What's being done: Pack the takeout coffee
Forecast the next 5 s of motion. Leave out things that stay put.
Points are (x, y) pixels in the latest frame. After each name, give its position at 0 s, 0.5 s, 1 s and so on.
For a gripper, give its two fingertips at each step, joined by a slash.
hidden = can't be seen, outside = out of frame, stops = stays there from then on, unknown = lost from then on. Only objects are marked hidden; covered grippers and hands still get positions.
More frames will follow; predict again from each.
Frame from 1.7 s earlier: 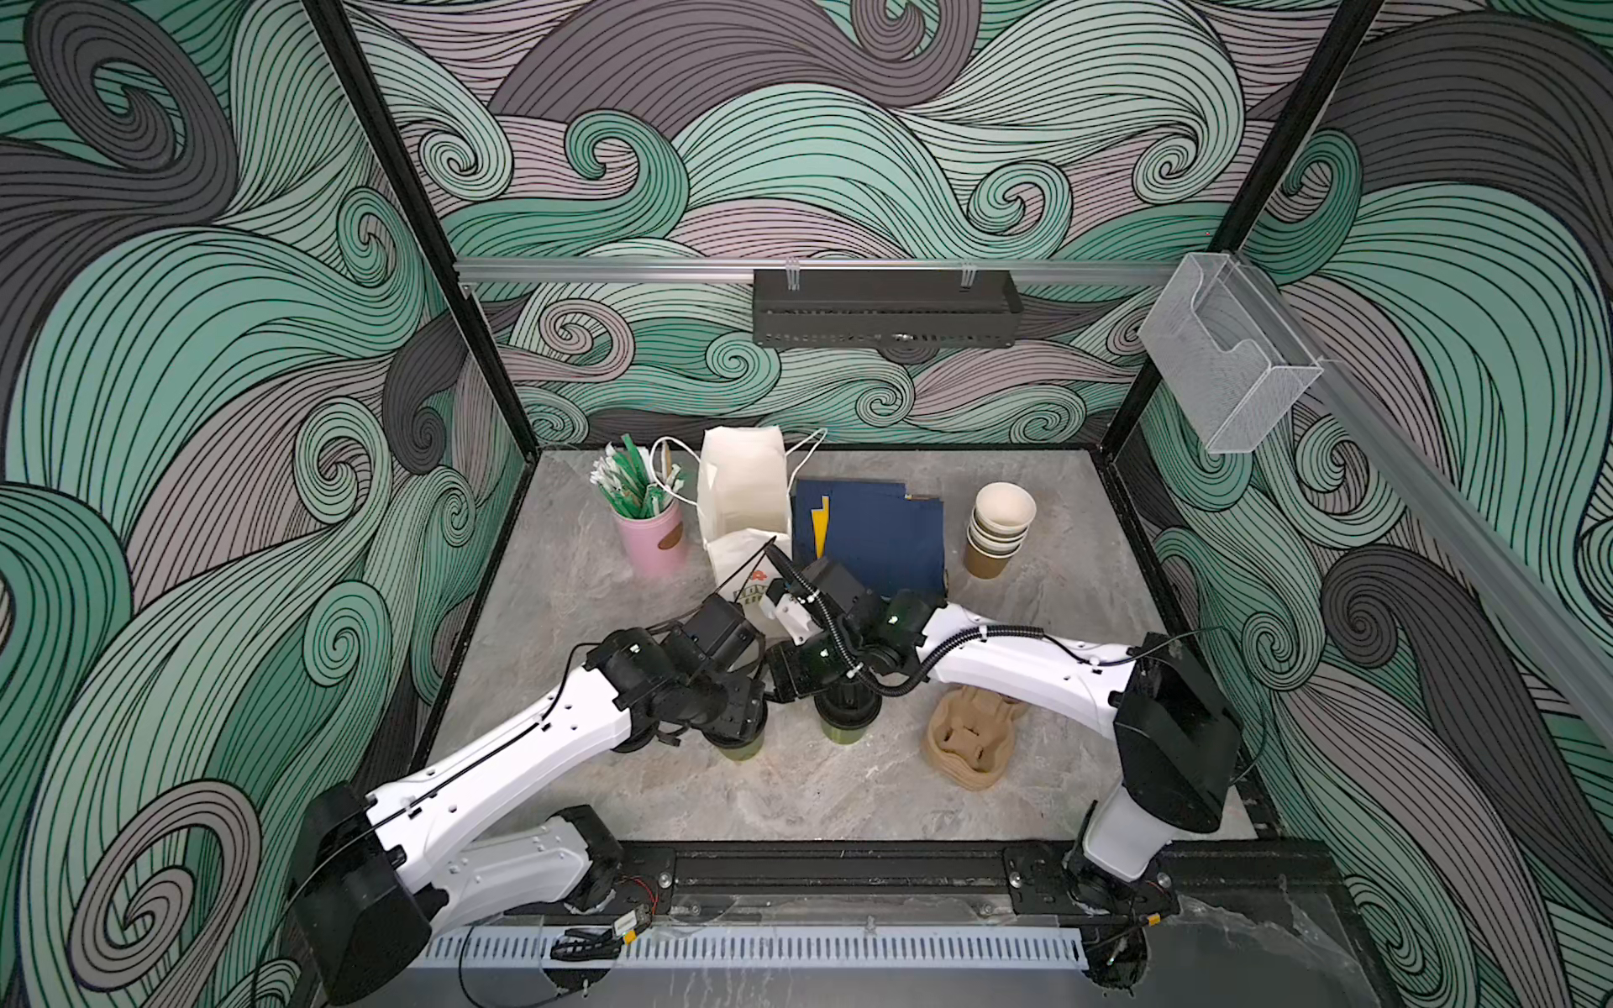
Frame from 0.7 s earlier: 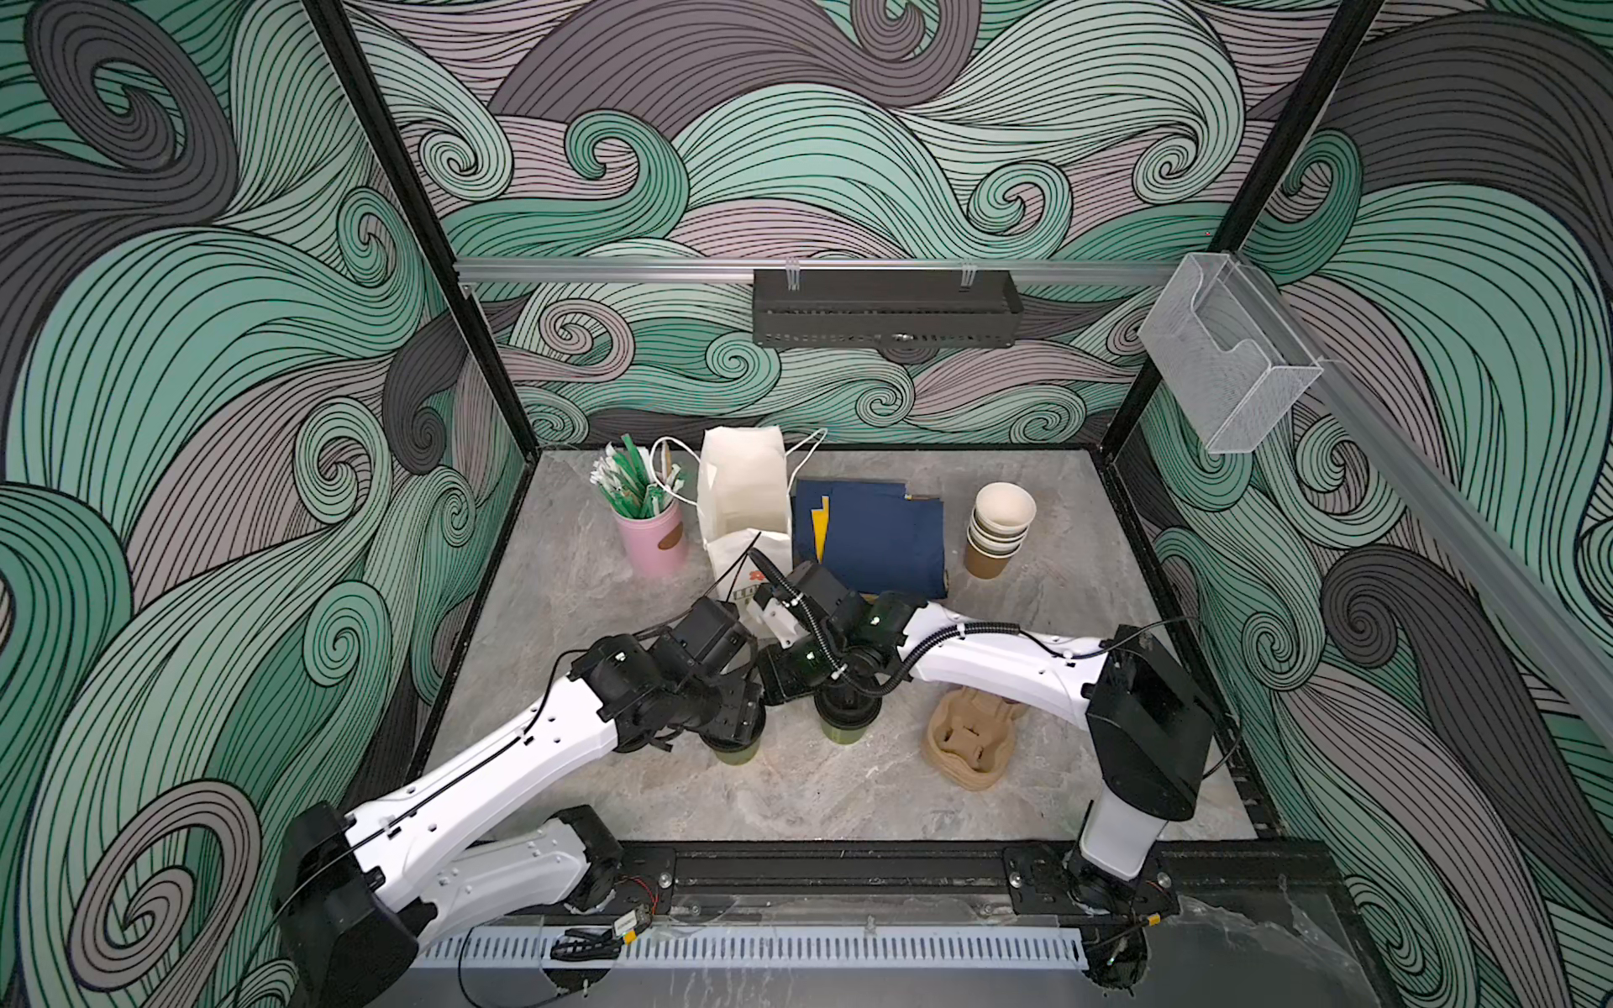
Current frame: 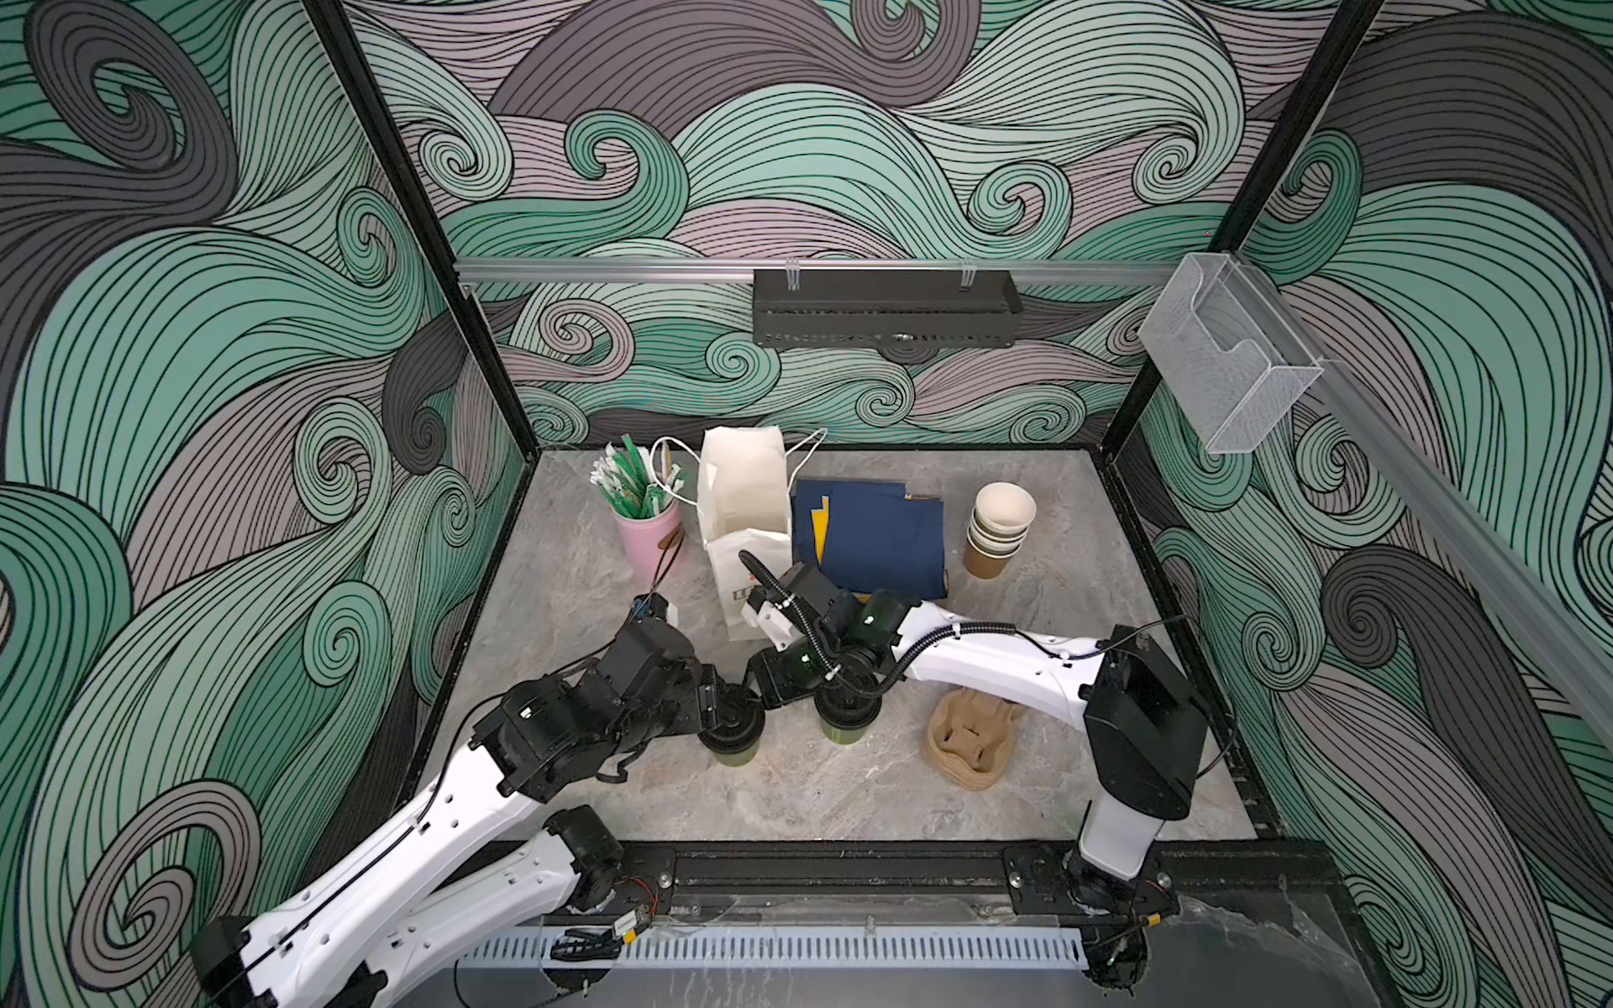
robot's left gripper: (671, 695)/(723, 688) (684, 729)/(723, 712) (690, 728)/(722, 713) (694, 736)/(717, 725) (698, 737)/(718, 727) (699, 735)/(721, 724) (695, 731)/(724, 716) stops
robot's right gripper: (739, 703)/(762, 696) (738, 704)/(762, 696) (745, 708)/(761, 702) (748, 707)/(759, 703) (750, 708)/(760, 705) (751, 709)/(762, 705) (743, 710)/(762, 703) (763, 721)/(783, 713) (761, 736)/(781, 727) stops

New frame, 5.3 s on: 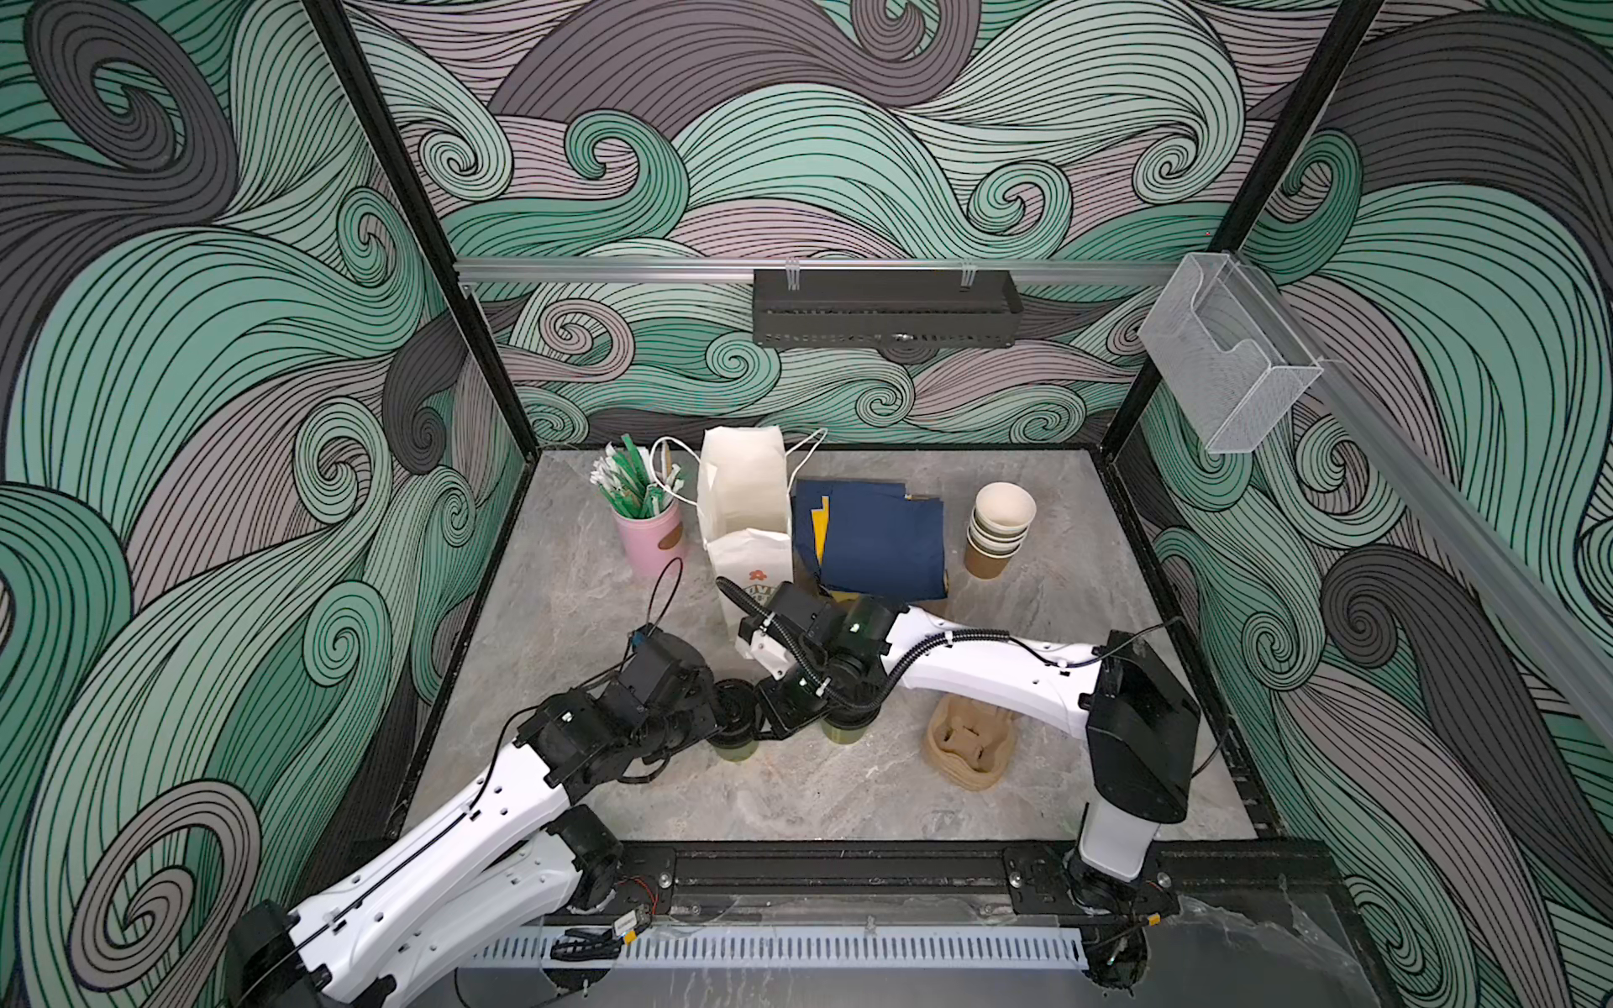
robot's left gripper: (696, 722)/(727, 705) (696, 722)/(727, 706) (697, 721)/(727, 706) (691, 722)/(729, 703) (669, 685)/(715, 663) (655, 602)/(704, 582) (681, 558)/(731, 540) (678, 563)/(727, 544) stops
robot's right gripper: (755, 738)/(773, 728) (749, 742)/(767, 732) (751, 730)/(774, 715) (782, 692)/(805, 677) (848, 675)/(871, 667) (954, 626)/(982, 630) (995, 639)/(1024, 649) (988, 692)/(1018, 706) (972, 696)/(1003, 710) stops

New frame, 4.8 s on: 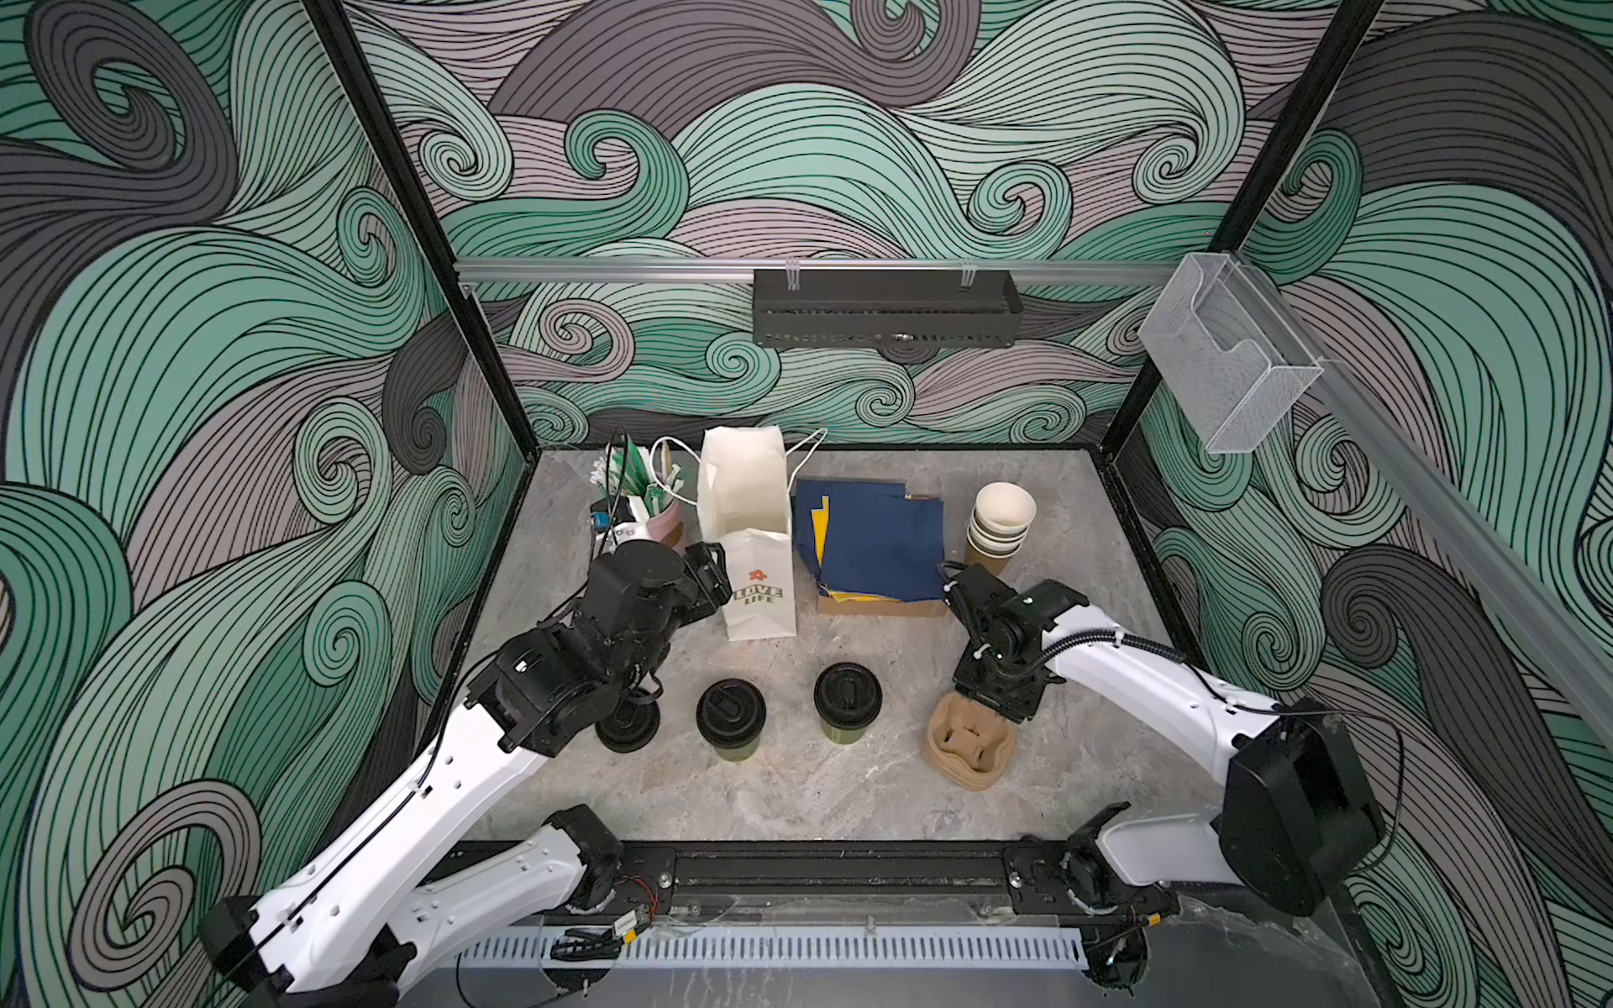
robot's left gripper: (672, 570)/(720, 549) (672, 570)/(720, 548) (671, 570)/(719, 548) (671, 570)/(719, 548) (680, 572)/(729, 553) (706, 577)/(755, 561) stops

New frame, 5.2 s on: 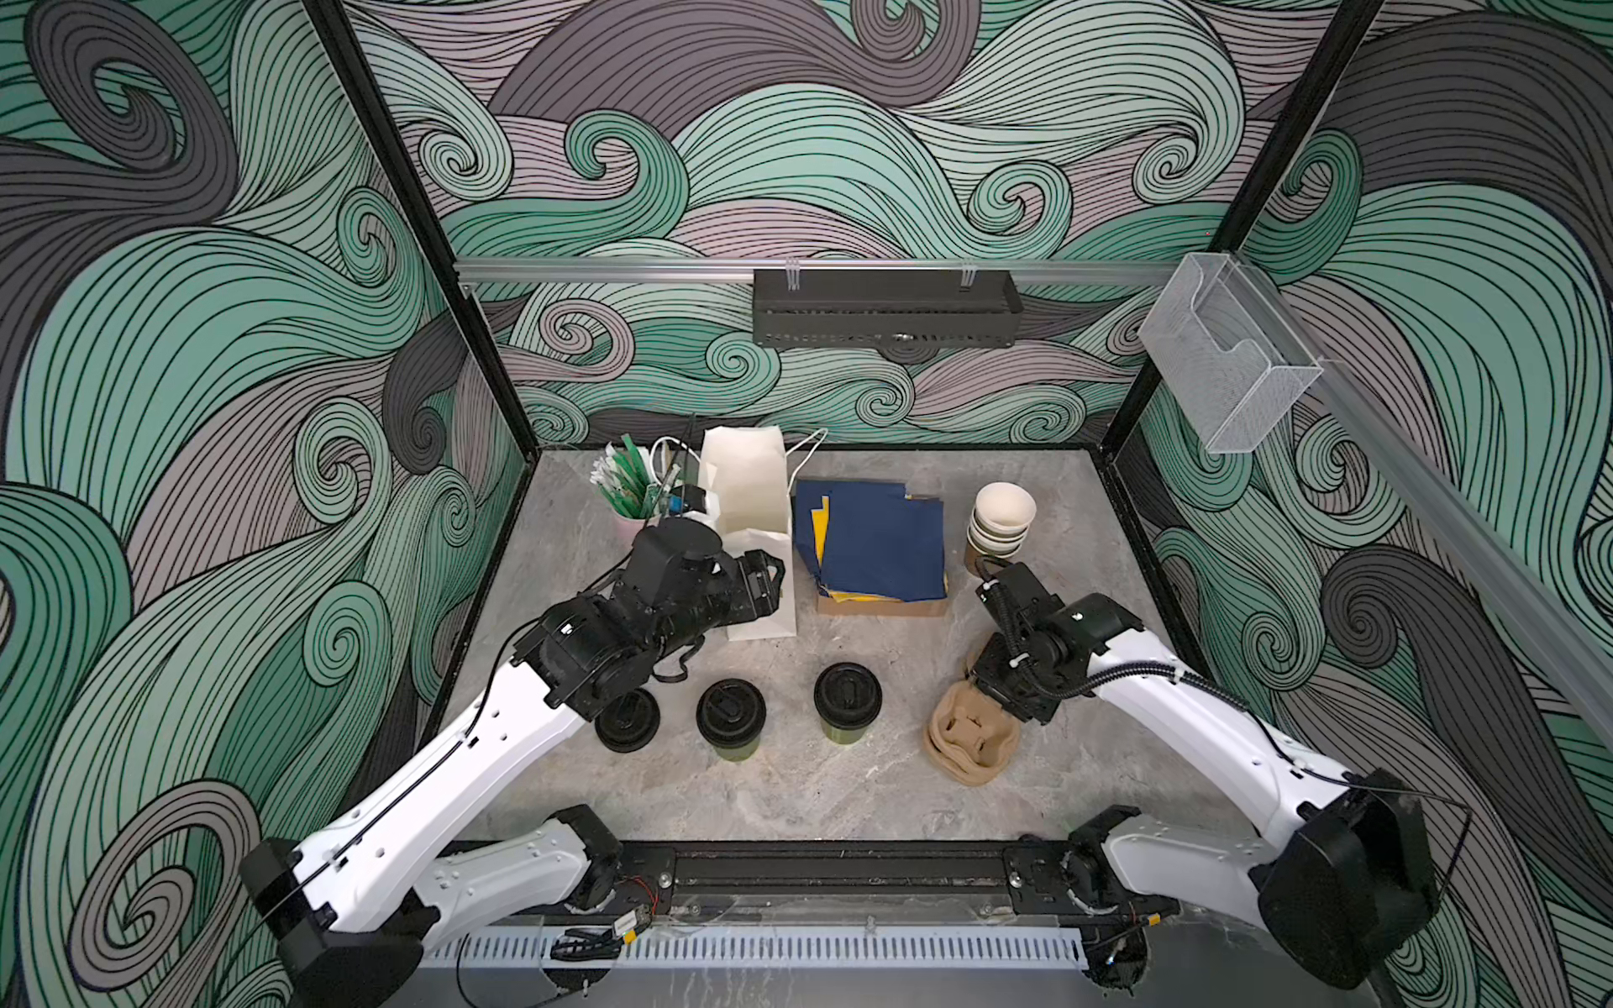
robot's left gripper: (736, 577)/(785, 568) (868, 663)/(914, 684) (914, 679)/(953, 708) (919, 675)/(960, 699) (916, 668)/(958, 691) (907, 656)/(950, 678) (919, 666)/(962, 686) (938, 667)/(964, 675) (923, 691)/(946, 699) (926, 703)/(952, 712) (913, 704)/(942, 713)

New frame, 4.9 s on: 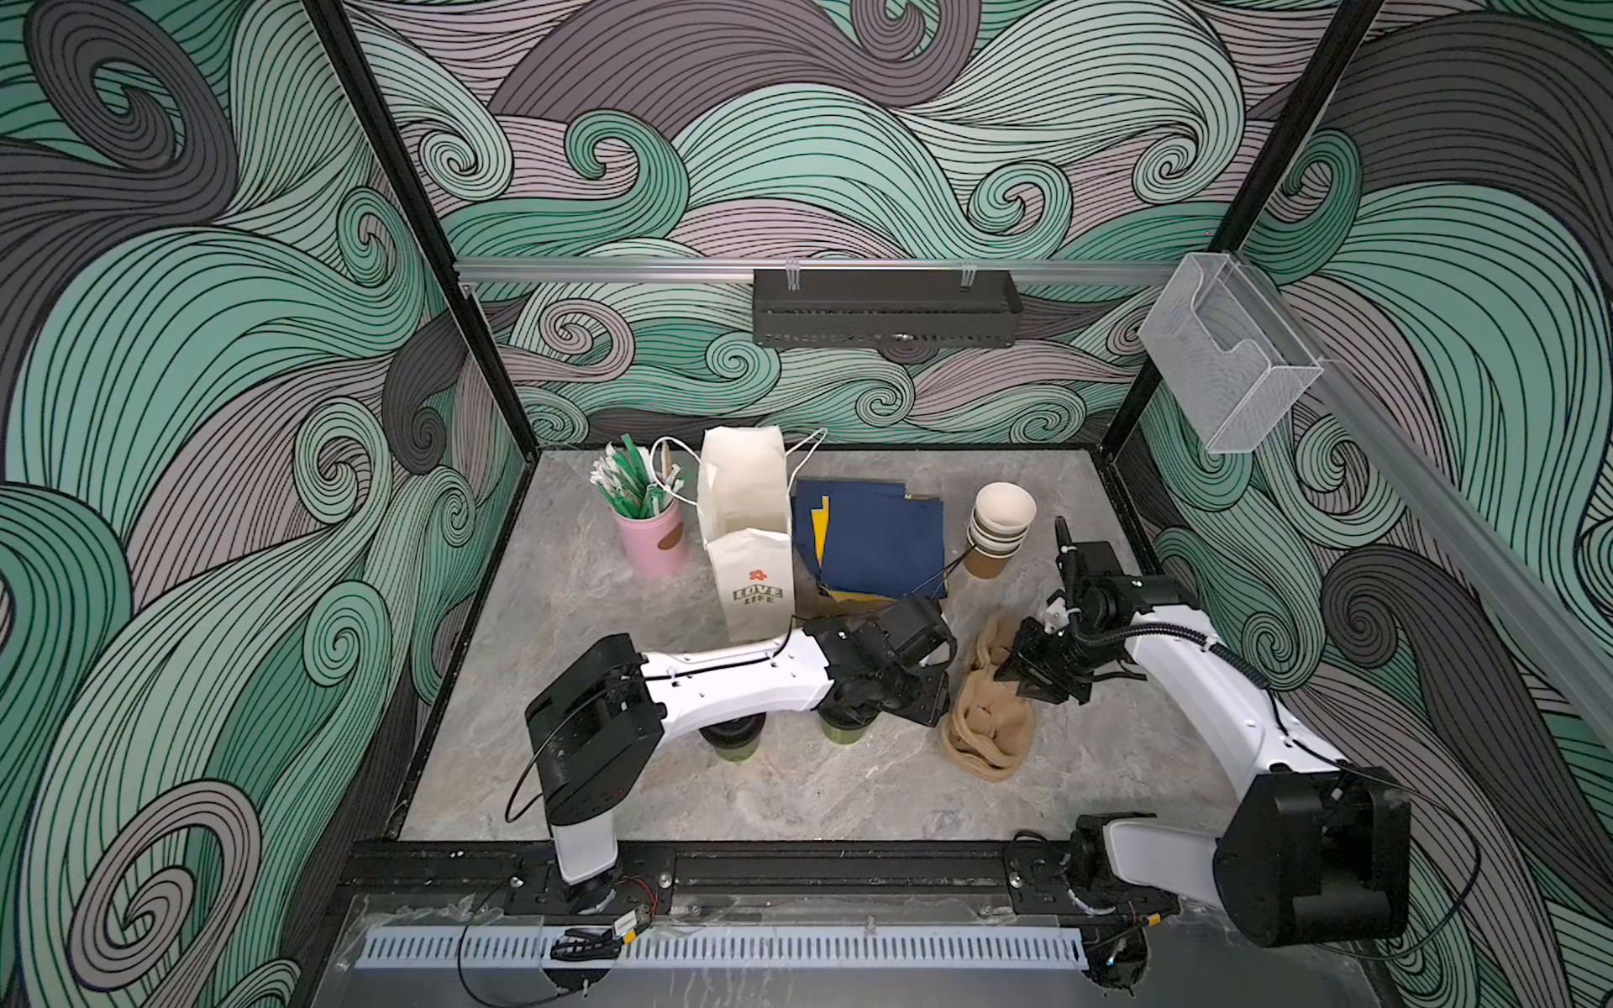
brown pulp cup carrier: (998, 688) (1001, 688) (1003, 688) (1007, 684) (1007, 661) (1006, 633) (1006, 605) (969, 579) (935, 558) (913, 564) (902, 567)
robot's left gripper: (921, 700)/(949, 709) (919, 705)/(952, 716) (926, 704)/(959, 714) (922, 705)/(952, 714) (919, 685)/(952, 697) (811, 539)/(860, 550) (622, 487)/(683, 474) (645, 505)/(694, 481) (686, 502)/(712, 488) stops
robot's right gripper: (997, 679)/(1013, 690) (998, 679)/(1013, 690) (998, 679)/(1014, 690) (1006, 675)/(1022, 686) (1023, 662)/(1040, 673) (1041, 654)/(1060, 663) (999, 602)/(1019, 607) (939, 562)/(959, 565) (927, 557)/(947, 560) (907, 565)/(926, 566) (897, 567)/(916, 568)

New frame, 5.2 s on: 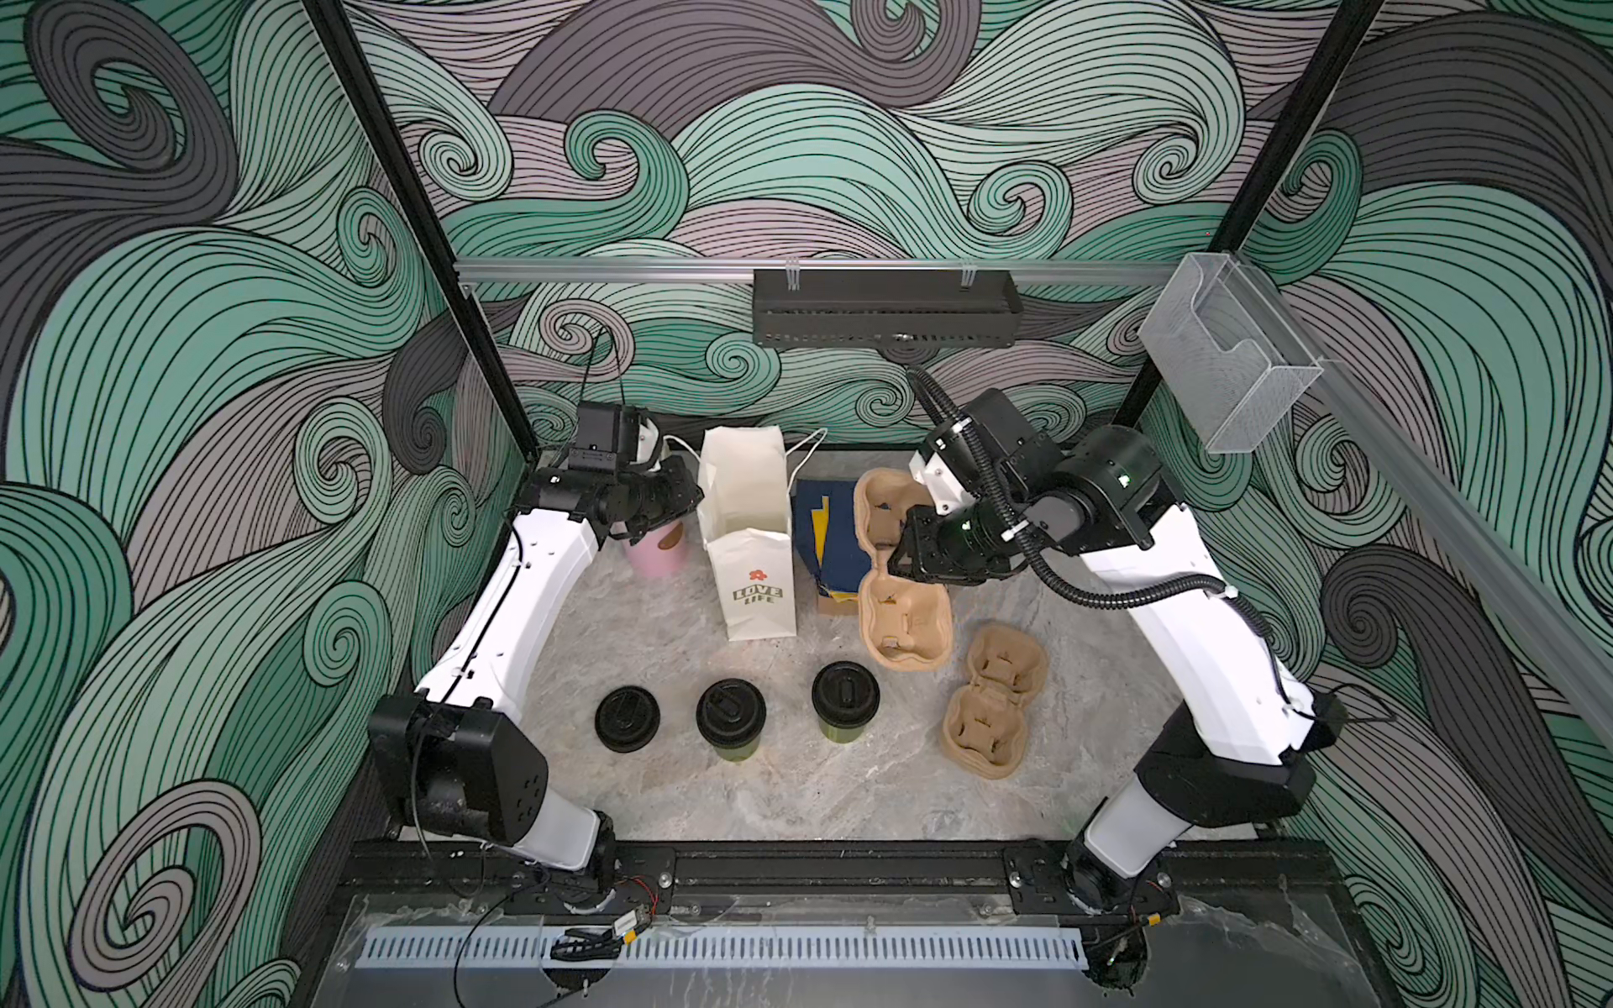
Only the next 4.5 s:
brown pulp cup carrier: (900, 567) (896, 567) (869, 527) (830, 489) (789, 454) (789, 466) (791, 491) (798, 512) (804, 532) (798, 533)
white paper bag: (749, 534) (749, 534) (771, 540) (780, 546) (784, 552) stops
robot's left gripper: (692, 497)/(702, 492) (697, 499)/(700, 497) (728, 509)/(729, 509) (747, 516)/(749, 515) (742, 523)/(744, 522) (738, 529)/(739, 528) (749, 529)/(750, 528) (757, 530)/(758, 529) stops
robot's right gripper: (893, 568)/(913, 570) (891, 569)/(911, 570) (868, 531)/(887, 534) (818, 471)/(836, 476) (785, 453)/(802, 459) (783, 464)/(801, 468) (786, 487)/(804, 489) (792, 511)/(811, 513) (798, 527)/(816, 530) (793, 530)/(811, 533)

